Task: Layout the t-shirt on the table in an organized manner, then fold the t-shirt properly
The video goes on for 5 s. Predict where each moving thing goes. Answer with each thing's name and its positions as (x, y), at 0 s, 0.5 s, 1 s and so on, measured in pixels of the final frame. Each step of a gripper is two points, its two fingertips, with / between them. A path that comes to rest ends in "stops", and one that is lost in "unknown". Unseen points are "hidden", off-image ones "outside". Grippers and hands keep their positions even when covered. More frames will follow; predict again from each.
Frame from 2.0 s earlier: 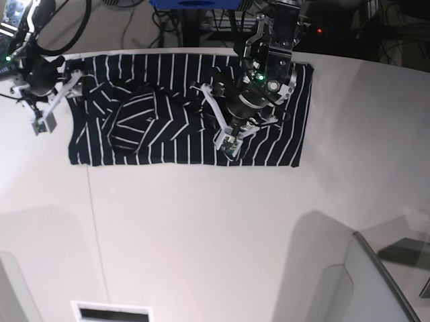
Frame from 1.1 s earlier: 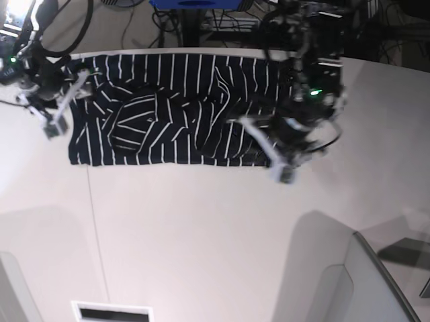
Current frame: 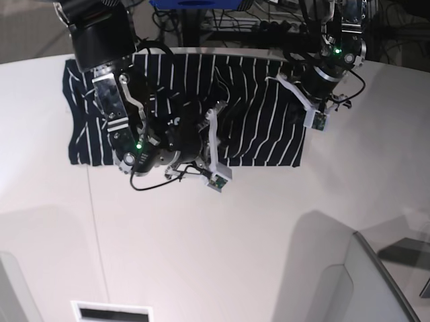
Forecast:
navy white-striped t-shirt: (189, 110) (189, 111) (189, 111) (189, 111) (189, 111) (187, 111) (181, 112) (165, 119) (162, 125) (174, 124) (184, 124)
robot's left gripper: (291, 118)/(291, 118) (300, 102)/(300, 102) (336, 129)/(336, 129) (363, 106)/(363, 106) (360, 108)/(359, 108) (319, 124)/(319, 123) (304, 123)/(303, 123) (246, 121)/(246, 121) (224, 126)/(224, 126) (230, 130)/(230, 130) (302, 103)/(302, 102)
robot's right gripper: (234, 142)/(233, 142) (206, 146)/(205, 147) (147, 169)/(145, 170) (70, 125)/(41, 124) (95, 128)/(69, 125) (132, 116)/(105, 119) (122, 115)/(115, 116) (99, 141)/(97, 142) (152, 142)/(149, 142) (176, 140)/(173, 140) (186, 142)/(177, 143)

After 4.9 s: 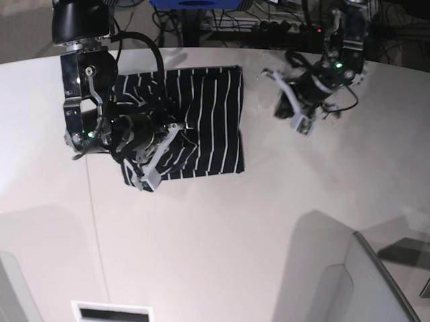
navy white-striped t-shirt: (180, 124) (197, 125) (208, 125) (208, 125) (209, 125) (208, 125) (205, 124) stops
robot's left gripper: (280, 114)/(279, 113) (350, 93)/(349, 93) (345, 91)/(344, 91) (268, 108)/(267, 108) (259, 108)/(259, 108) (325, 113)/(324, 113) (363, 80)/(362, 80) (337, 80)/(337, 80) (339, 84)/(339, 84) stops
robot's right gripper: (183, 139)/(180, 140) (220, 134)/(198, 139) (244, 133)/(208, 144) (255, 125)/(219, 139) (278, 124)/(243, 139) (286, 128)/(252, 140) (220, 154)/(220, 154) (268, 153)/(268, 153) (239, 109)/(239, 109) (253, 138)/(253, 138) (229, 121)/(229, 121)

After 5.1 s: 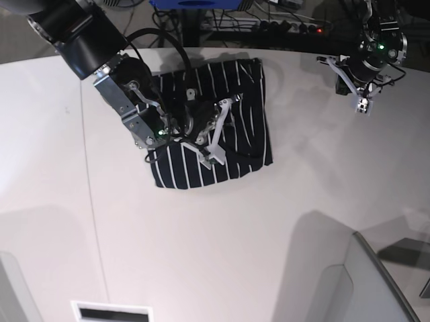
navy white-striped t-shirt: (204, 123) (204, 123) (204, 123) (204, 123) (204, 123) (203, 123) (203, 123) (196, 124) (212, 117) (230, 118) (218, 130)
robot's left gripper: (339, 89)/(338, 89) (331, 94)/(331, 94) (257, 138)/(256, 138) (244, 119)/(244, 119) (276, 87)/(276, 86) (291, 100)/(276, 95) (271, 117)/(237, 106) (239, 114)/(228, 111) (253, 113)/(250, 112) (266, 142)/(265, 138) (214, 171)/(214, 167)
robot's right gripper: (228, 114)/(227, 114) (243, 141)/(243, 142) (151, 167)/(151, 167) (157, 169)/(156, 169) (141, 156)/(141, 156) (136, 149)/(136, 149) (137, 143)/(136, 143) (136, 142)/(136, 142) (132, 140)/(132, 140) (115, 147)/(114, 147) (79, 136)/(78, 136)

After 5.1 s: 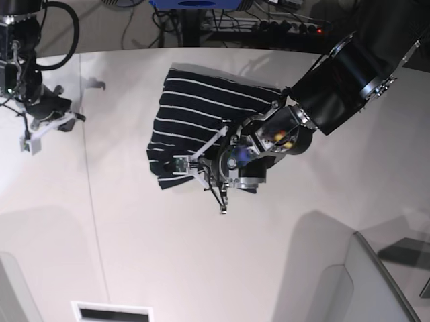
robot's left gripper: (213, 168)/(213, 164) (218, 163)/(218, 159) (215, 185)/(216, 157) (217, 212)/(217, 186) (242, 114)/(242, 114) (249, 87)/(249, 87) (258, 111)/(258, 111) (285, 51)/(285, 51) (272, 41)/(272, 41) (248, 125)/(248, 125) (283, 123)/(282, 123)
robot's right gripper: (75, 132)/(74, 131) (73, 130)/(73, 130) (73, 129)/(73, 129) (94, 136)/(93, 136) (180, 101)/(179, 102) (166, 116)/(166, 116) (175, 117)/(174, 117) (116, 88)/(116, 89) (126, 68)/(125, 68) (190, 120)/(189, 120) (190, 126)/(189, 126)

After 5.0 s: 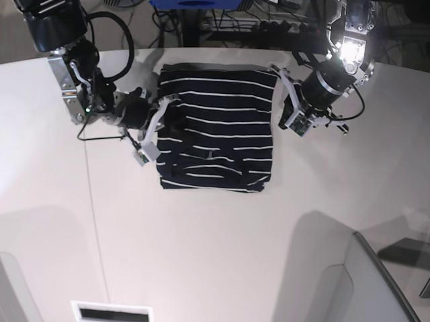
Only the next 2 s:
robot's left gripper: (283, 123)/(282, 123) (293, 111)/(293, 111) (290, 24)/(290, 24) outside outside
robot's right gripper: (190, 126)/(189, 126) (173, 133)/(173, 133) (84, 77)/(83, 78) outside outside

